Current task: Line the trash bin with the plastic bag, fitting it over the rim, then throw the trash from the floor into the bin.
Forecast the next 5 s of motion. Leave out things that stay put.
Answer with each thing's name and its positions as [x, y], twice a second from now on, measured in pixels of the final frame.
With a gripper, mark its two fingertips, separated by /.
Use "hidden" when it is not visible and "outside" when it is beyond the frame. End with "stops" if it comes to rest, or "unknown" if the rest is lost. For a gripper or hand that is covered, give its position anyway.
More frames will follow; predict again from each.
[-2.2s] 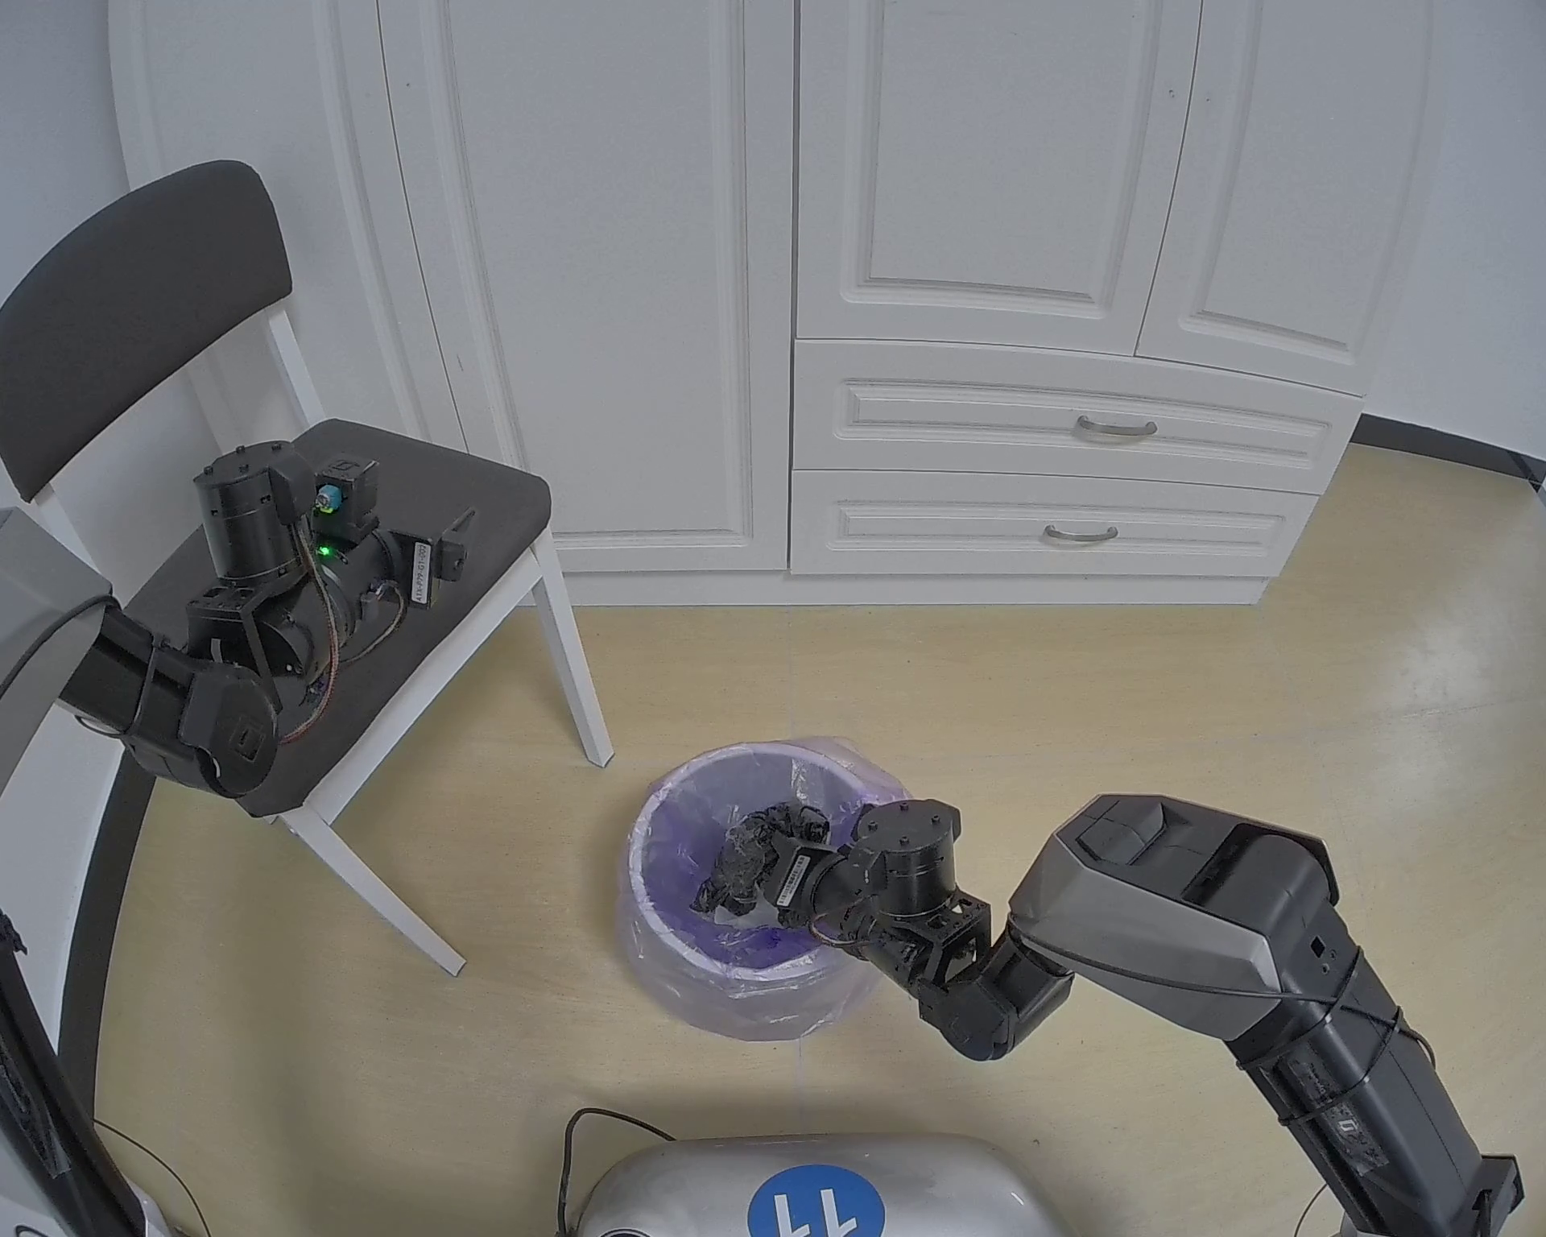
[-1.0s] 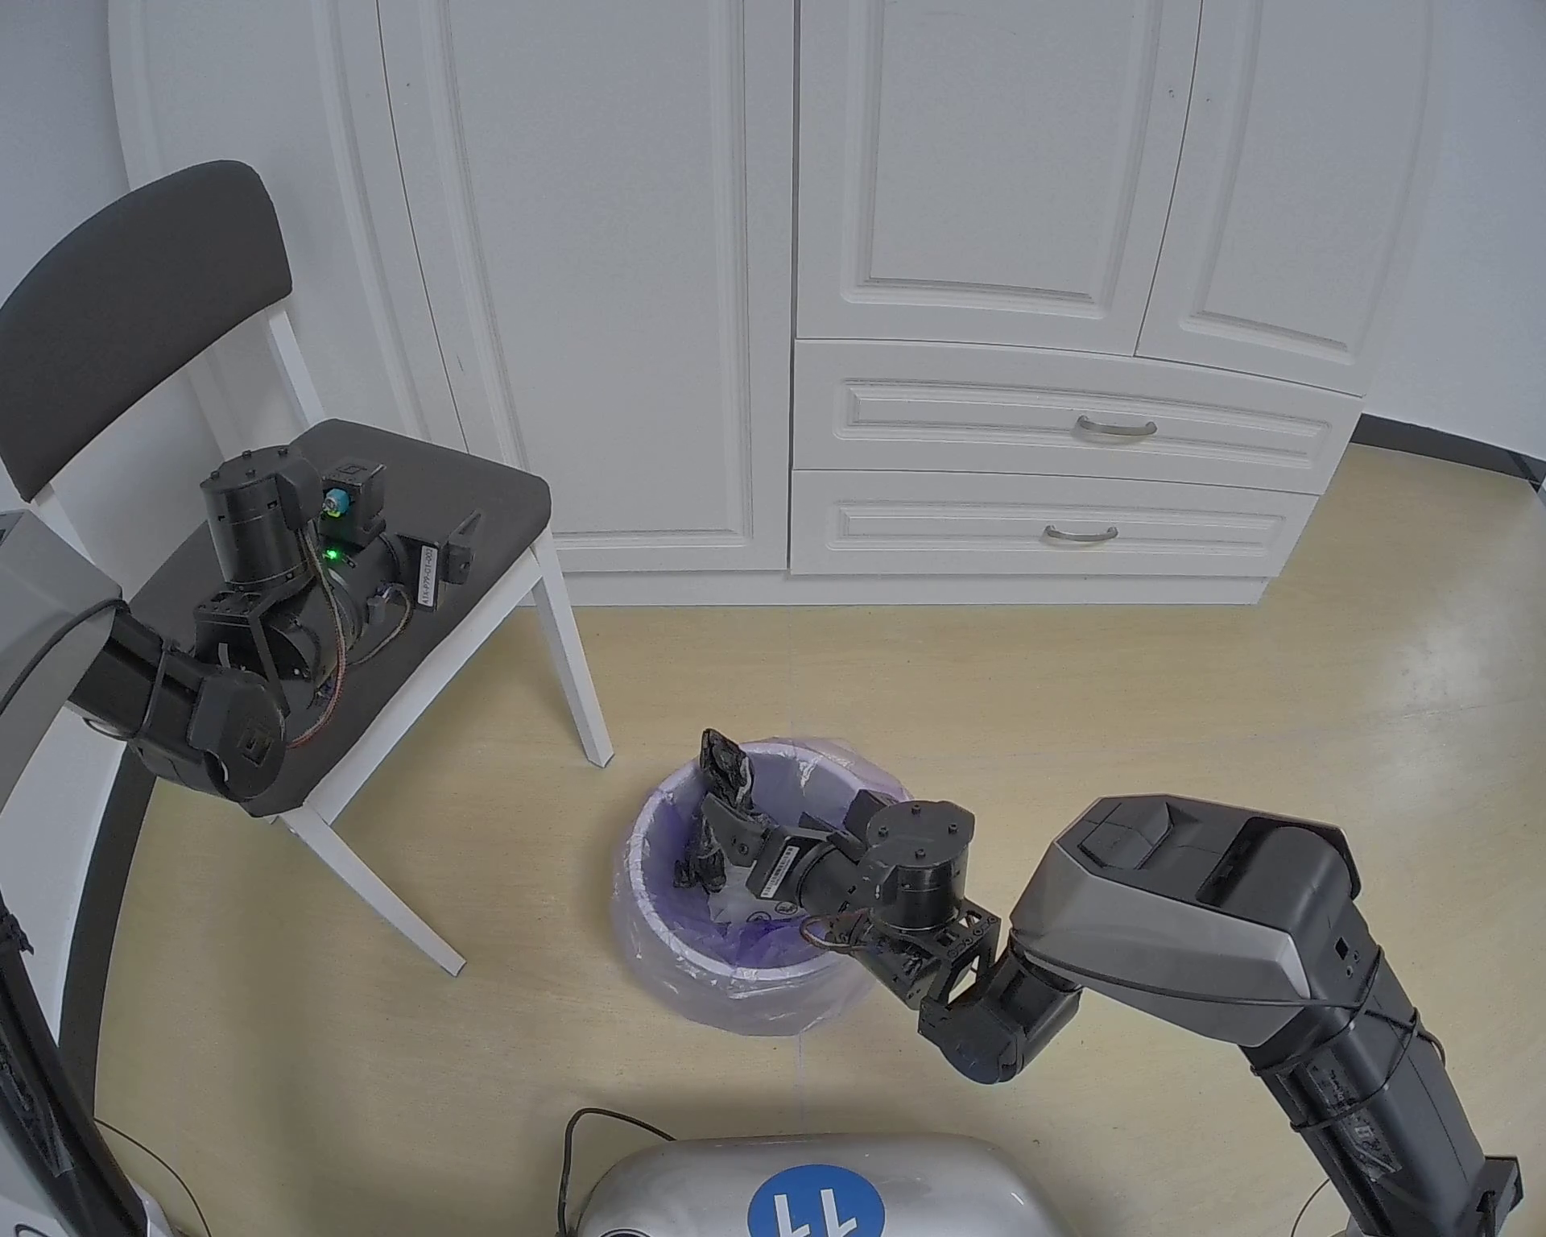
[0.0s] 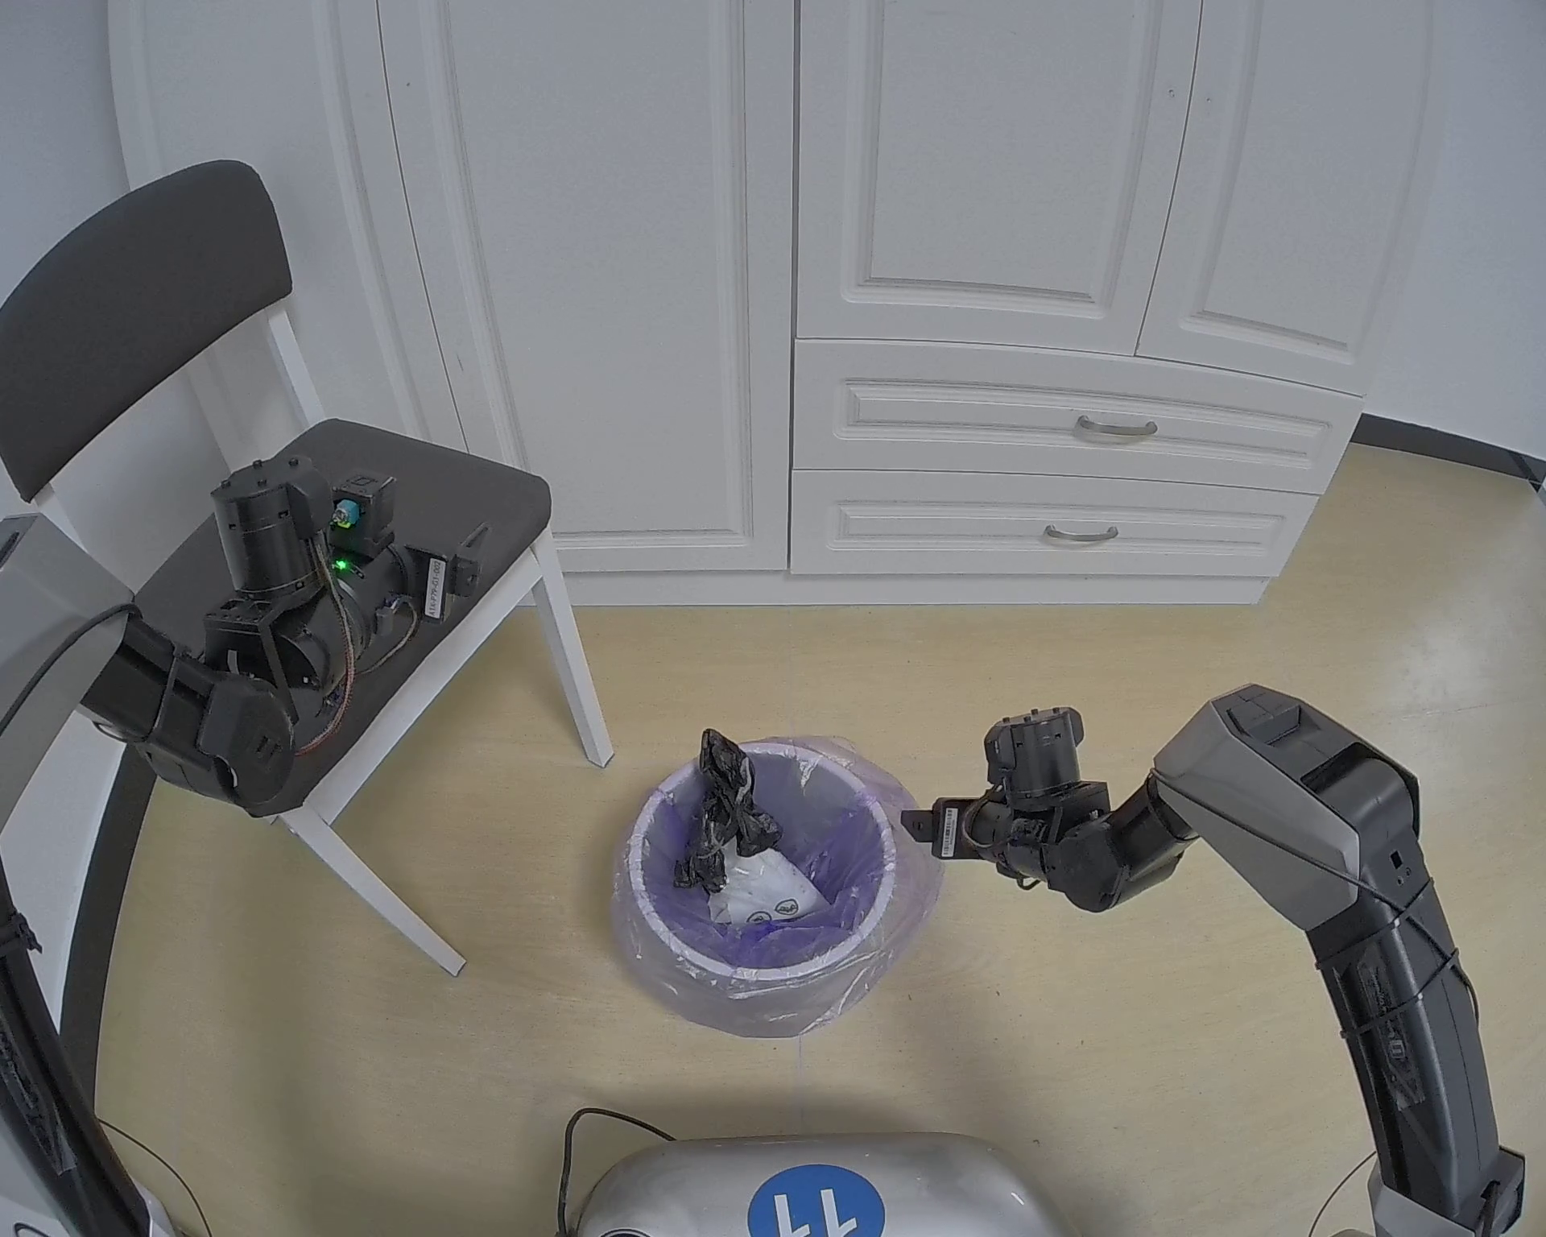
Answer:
robot's left gripper: [368, 499]/[481, 530] [374, 511]/[487, 542] [391, 522]/[503, 555] [488, 584]/[599, 629] [600, 647]/[681, 681] [676, 689]/[681, 691] [704, 749]/[709, 751] [701, 751]/[706, 754] [711, 697]/[716, 698] [729, 755]/[734, 756] [737, 801]/[743, 803]
robot's right gripper: [913, 815]/[1001, 815] [891, 817]/[977, 821] [882, 857]/[964, 862] [885, 850]/[968, 859] [889, 836]/[971, 846] stops

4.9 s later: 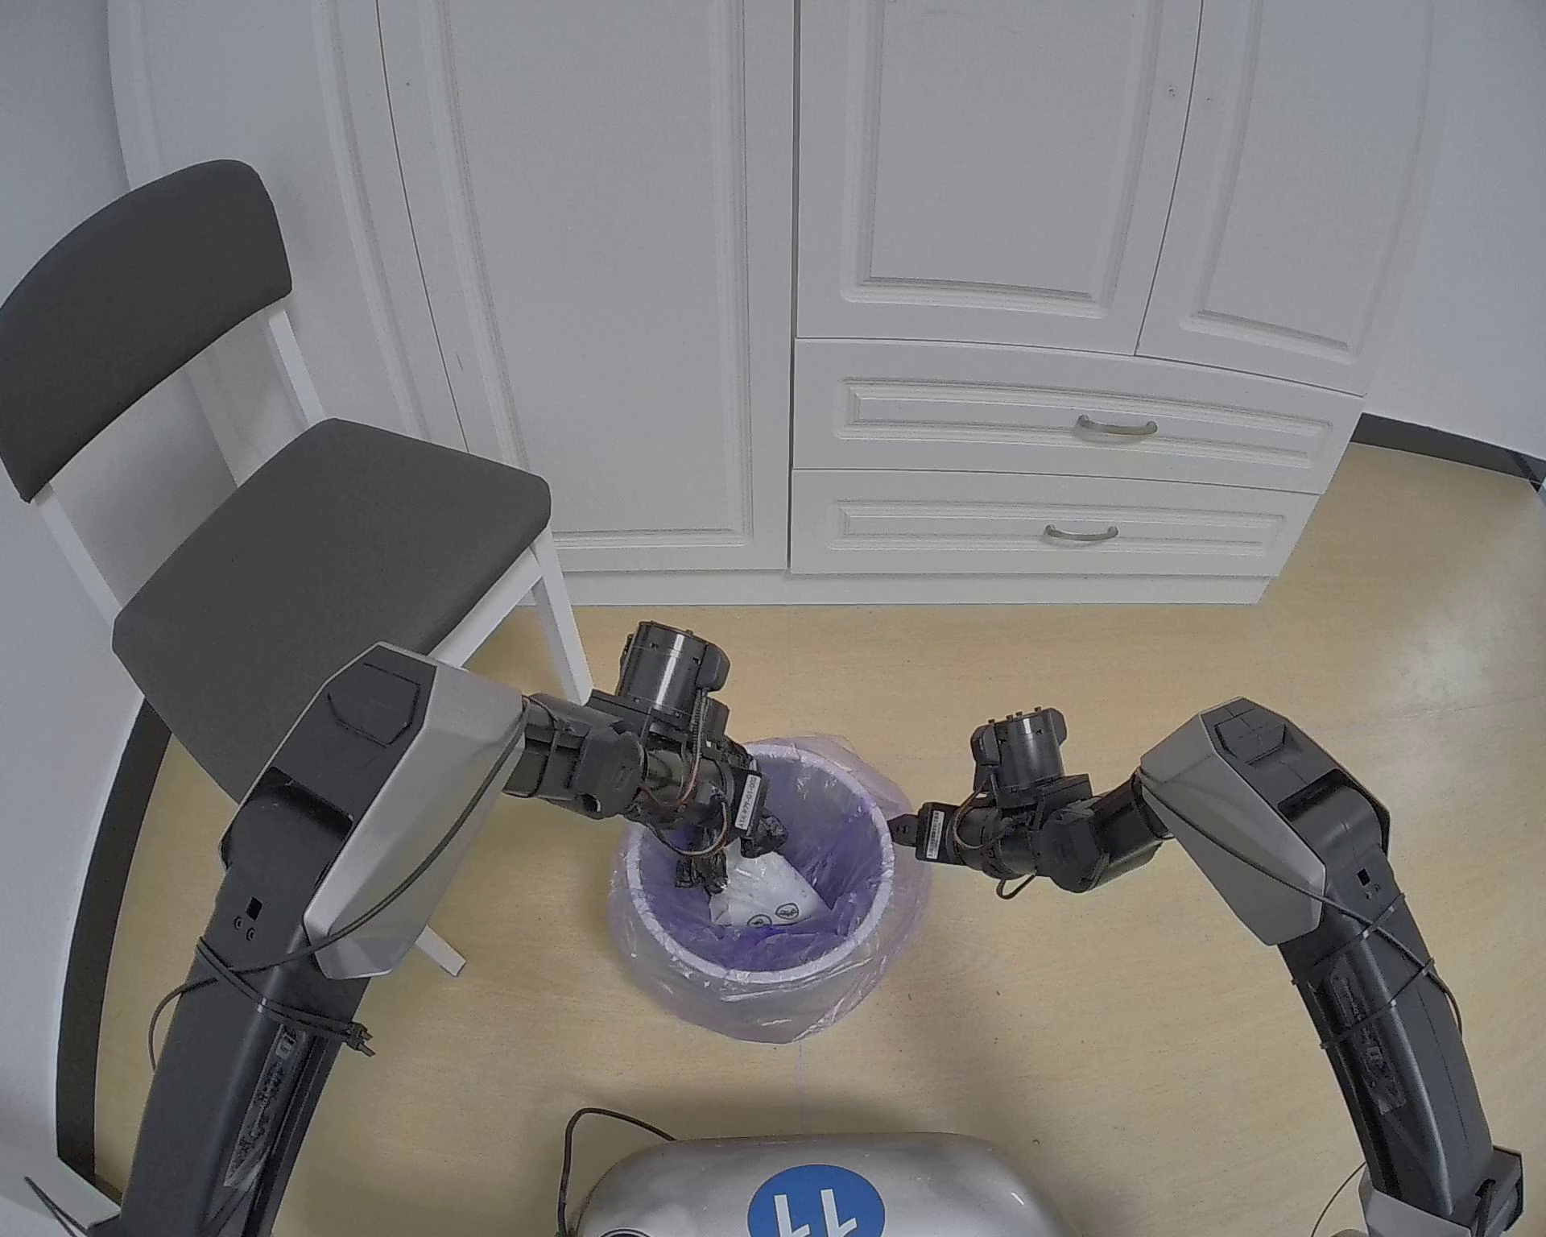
robot's left gripper: [738, 798]/[743, 799] [738, 820]/[743, 821] [733, 771]/[738, 773] [538, 683]/[653, 709] [365, 650]/[488, 672] [303, 702]/[431, 729] [284, 731]/[415, 758] [287, 714]/[420, 739] [281, 691]/[413, 712] [270, 686]/[401, 706] [301, 715]/[432, 740]
robot's right gripper: [886, 832]/[969, 844] [896, 809]/[980, 817] [940, 808]/[1025, 808] [1003, 809]/[1092, 802] [1094, 794]/[1191, 778] [1132, 786]/[1237, 738] [1118, 795]/[1219, 741] [1009, 733]/[1101, 702] [896, 758]/[975, 748] [868, 851]/[944, 846] [887, 798]/[963, 801]

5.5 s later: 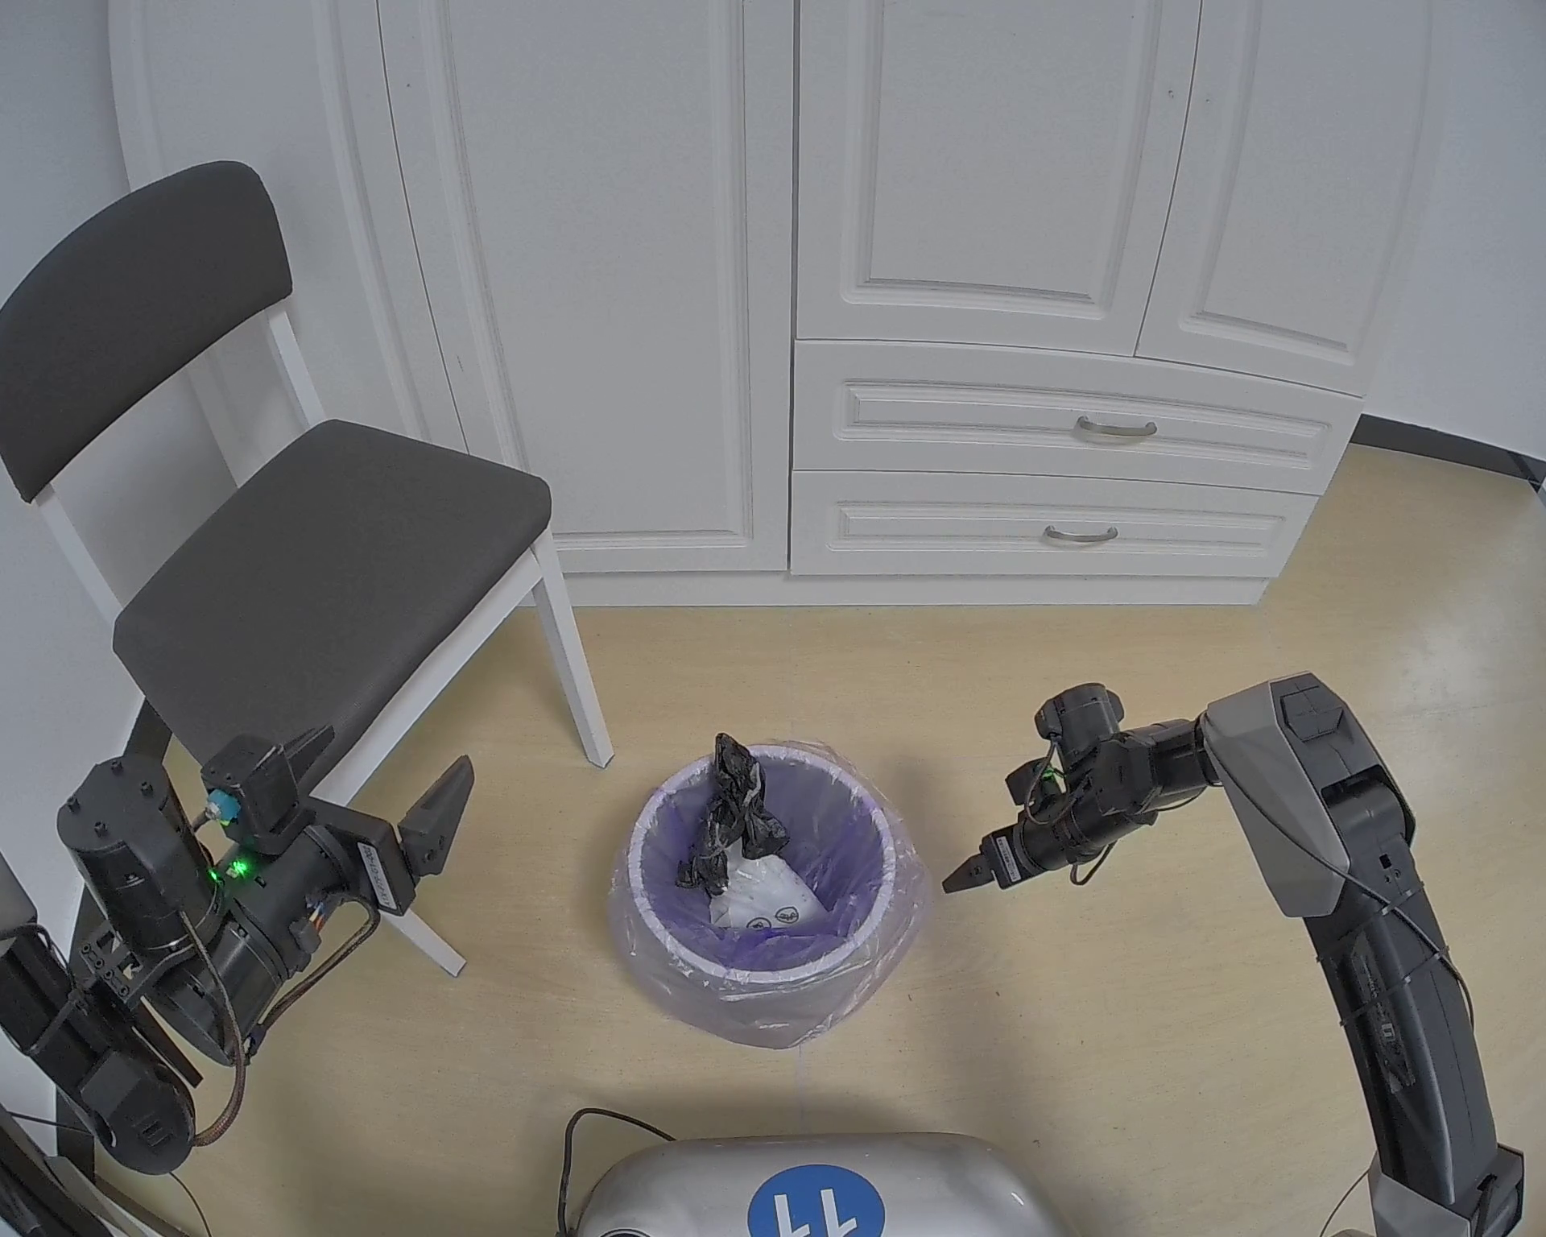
robot's left gripper: [331, 733]/[463, 766] [351, 741]/[485, 777] [348, 729]/[482, 760] [347, 730]/[480, 762] [357, 748]/[490, 782] [392, 783]/[523, 819] [480, 832]/[589, 878] [498, 870]/[582, 924] [538, 892]/[606, 954] [560, 870]/[621, 933] [582, 833]/[641, 894]
robot's right gripper: [949, 888]/[1018, 862] [917, 892]/[982, 859] [896, 818]/[965, 808] [898, 831]/[966, 823] [938, 815]/[1009, 817] [1020, 760]/[1100, 763] [1039, 764]/[1131, 747] [1069, 741]/[1162, 724] [1080, 742]/[1173, 723] [1081, 746]/[1174, 726] [1095, 746]/[1186, 725]

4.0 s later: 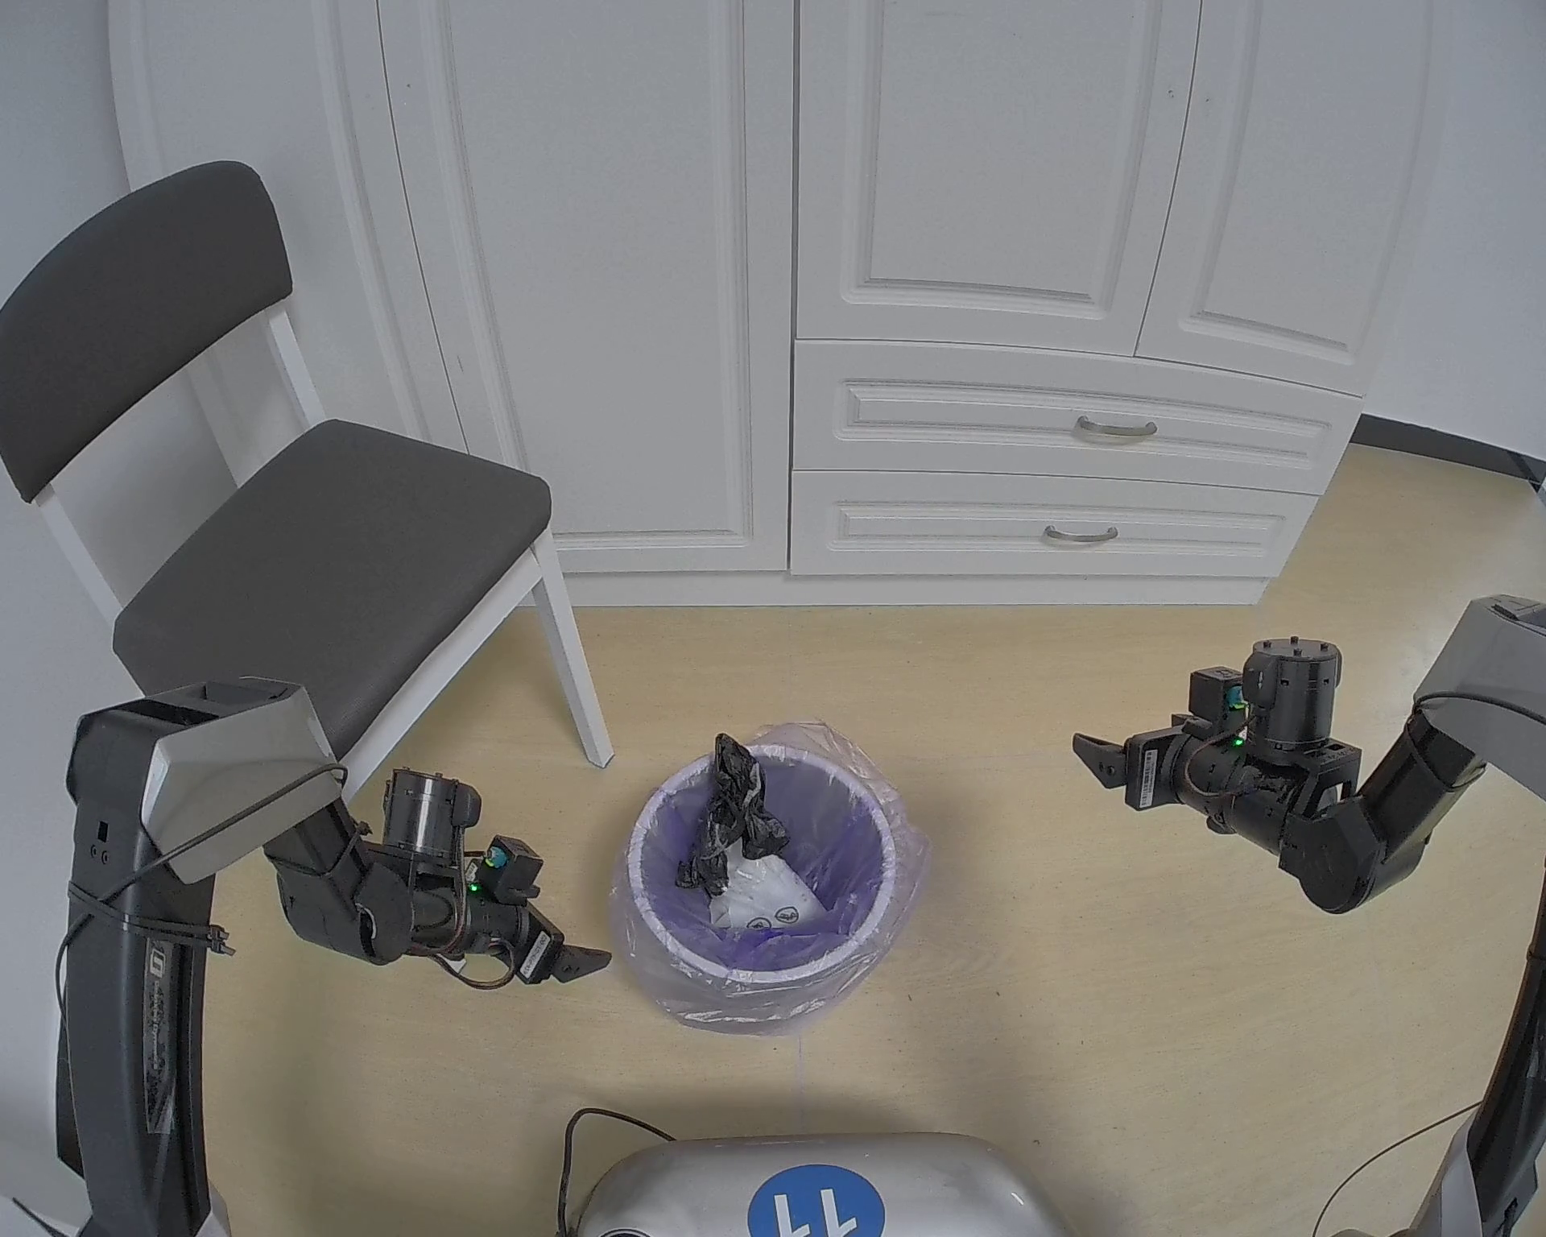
robot's left gripper: [538, 892]/[606, 954] [560, 870]/[621, 933] [582, 833]/[641, 894] [589, 814]/[648, 873] [591, 821]/[649, 878] [573, 825]/[631, 881] [553, 820]/[612, 876] [579, 856]/[635, 907] [580, 850]/[638, 901] [573, 809]/[639, 857] [557, 812]/[624, 865]
robot's right gripper: [1080, 742]/[1173, 723] [1081, 746]/[1174, 726] [1095, 746]/[1186, 725] [1115, 732]/[1205, 714] [1107, 756]/[1195, 733] [1103, 768]/[1190, 743] [1091, 793]/[1178, 762] [1096, 811]/[1180, 779] [1097, 814]/[1181, 782] [1119, 792]/[1204, 755] [1015, 792]/[1101, 773]

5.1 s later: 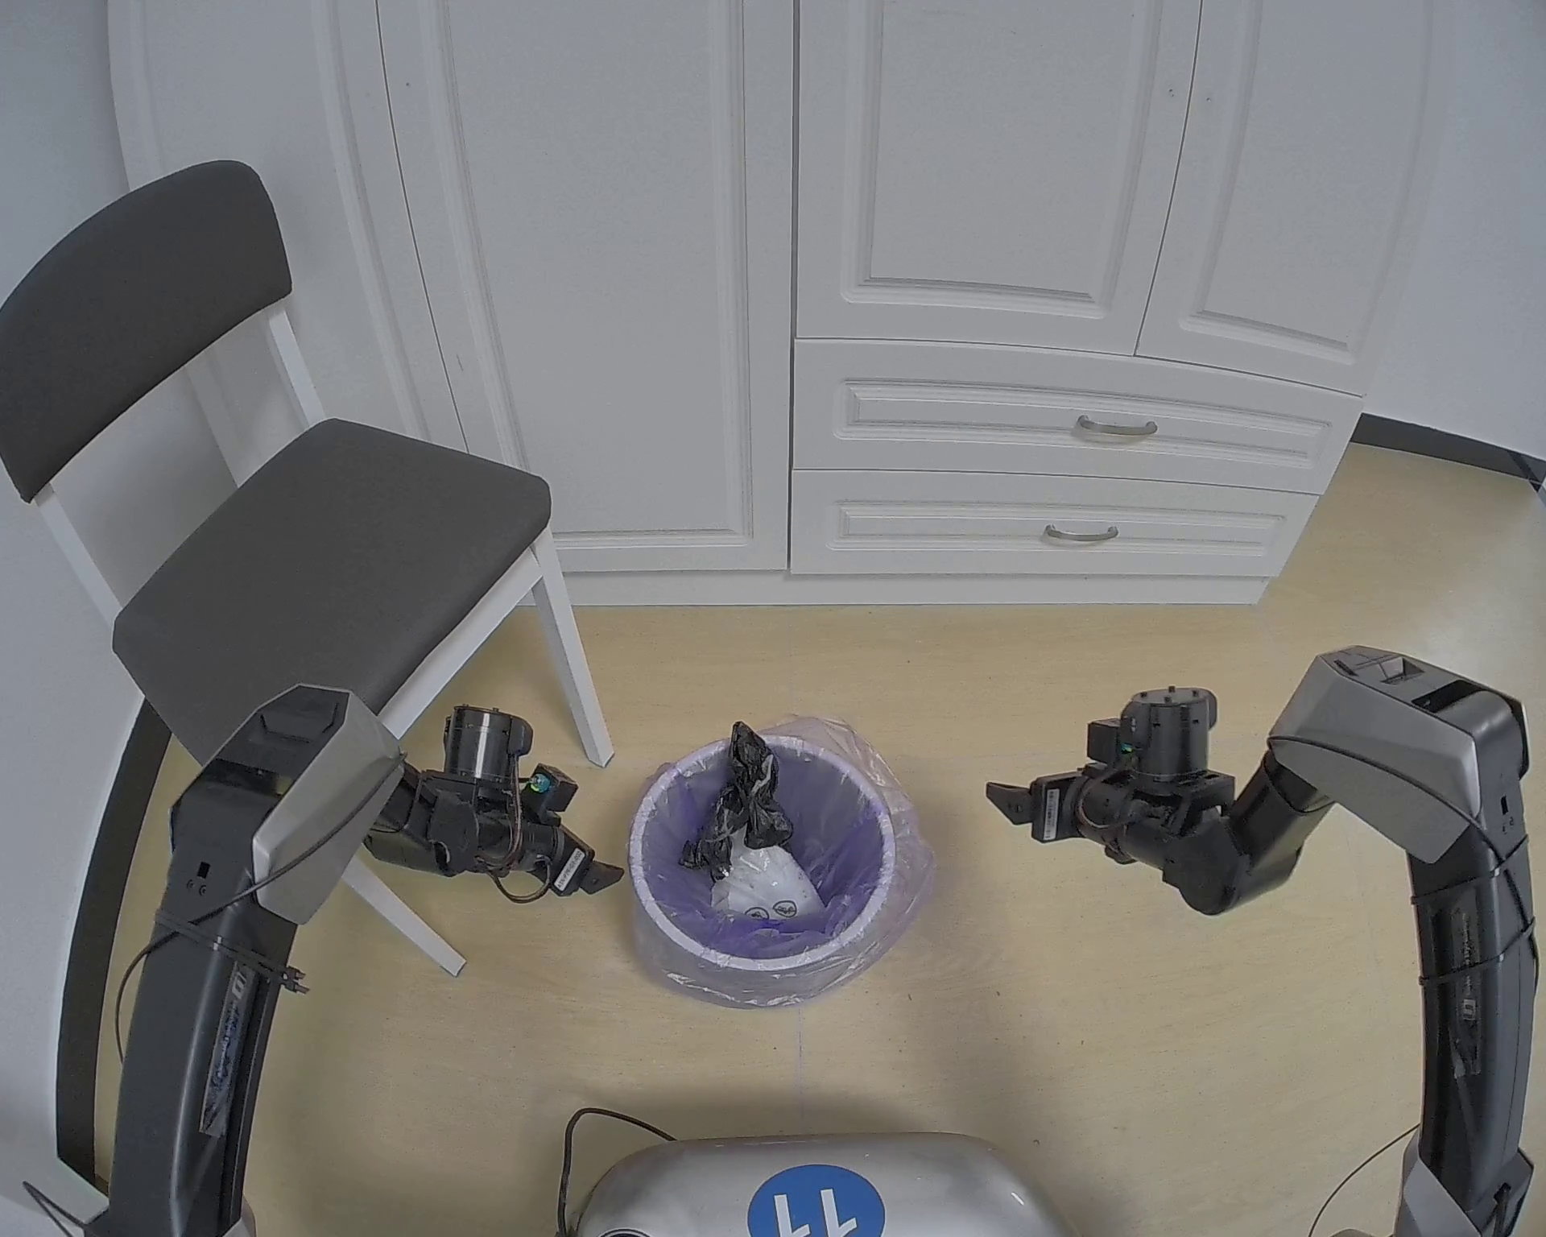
robot's left gripper: [550, 815]/[618, 869] [503, 809]/[578, 869] [464, 787]/[549, 848] [467, 790]/[555, 854] [463, 786]/[552, 846] [459, 787]/[549, 846] [485, 792]/[584, 840] [462, 755]/[579, 785] [371, 595]/[507, 608] [183, 429]/[318, 407] [25, 382]/[138, 328]
robot's right gripper: [993, 789]/[1079, 775] [928, 803]/[1010, 801] [894, 875]/[970, 868] [917, 819]/[990, 830] [931, 862]/[1005, 853] [903, 882]/[973, 868] [950, 860]/[1024, 856] [999, 776]/[1084, 776] [1062, 615]/[1161, 621] [1204, 458]/[1307, 471] [1413, 346]/[1494, 390]

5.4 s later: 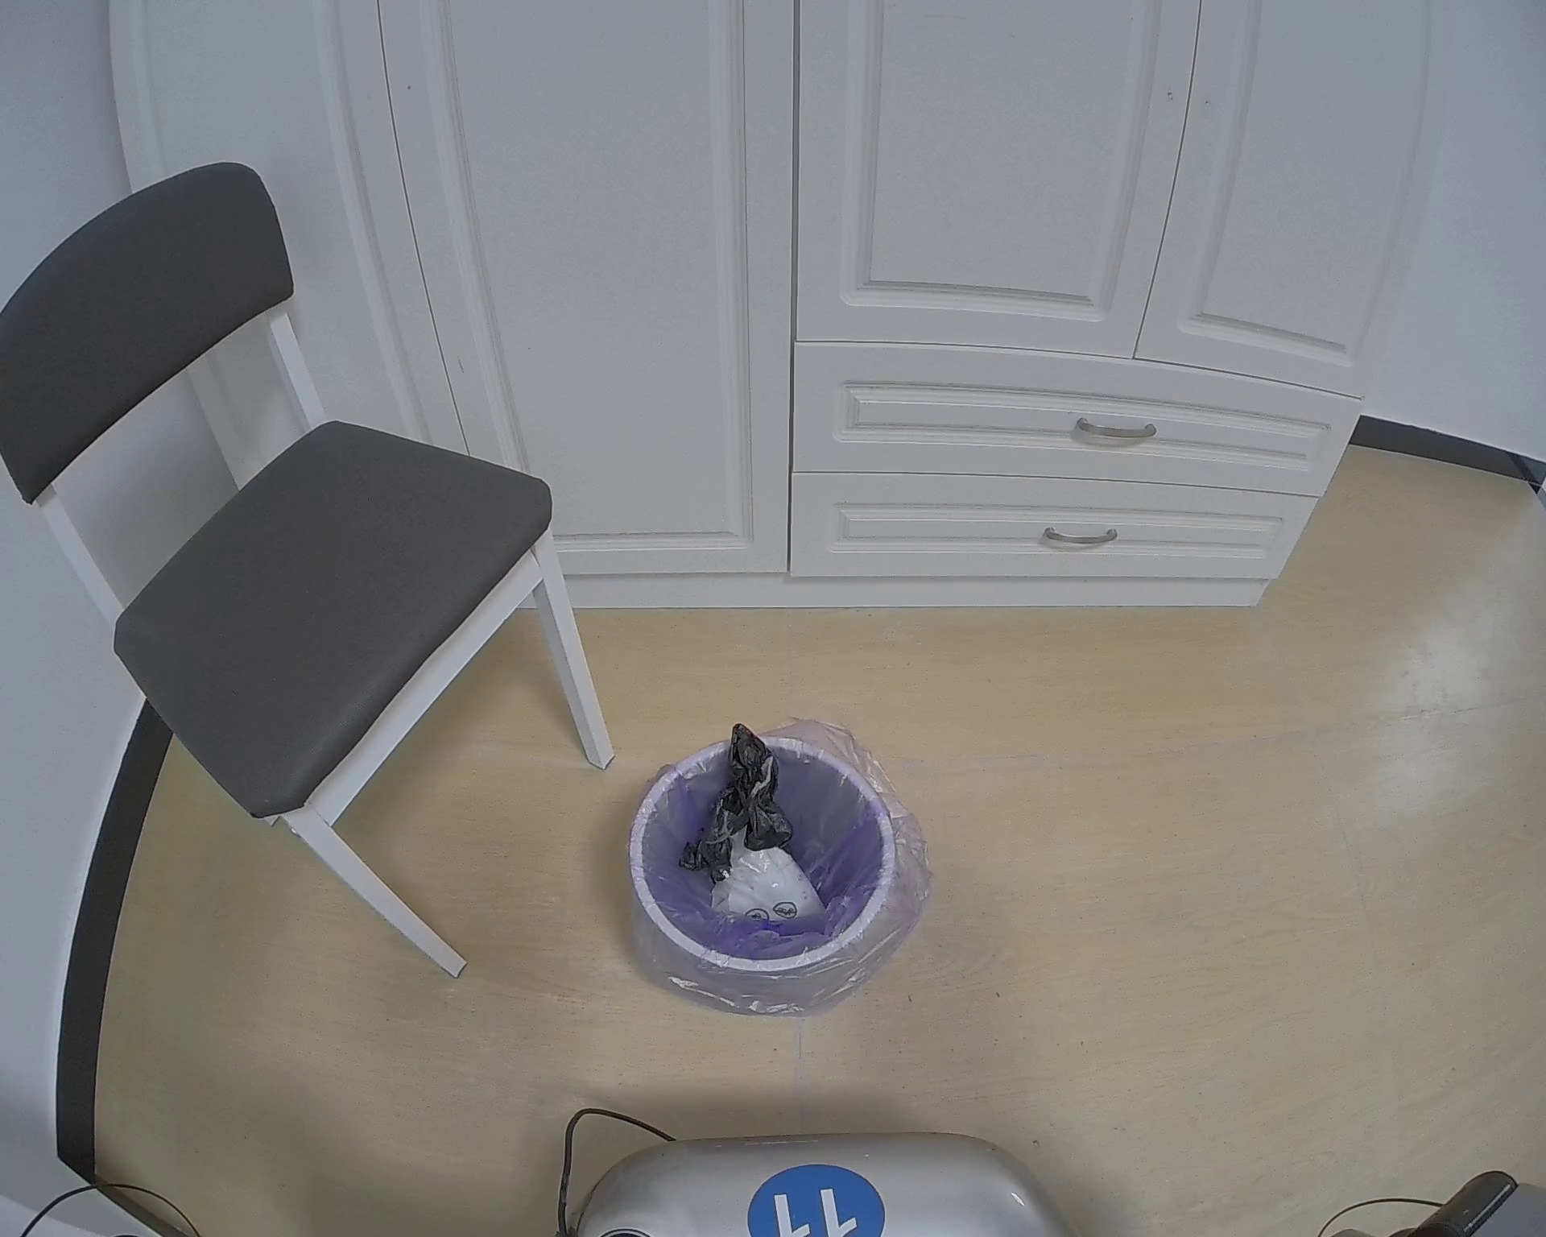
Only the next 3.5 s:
robot's left gripper: outside outside outside outside outside/[75, 1015] [51, 1033]/[154, 1075] [63, 1040]/[172, 1091] unknown
robot's right gripper: outside outside outside outside outside outside [1434, 1057]/[1518, 1002] unknown

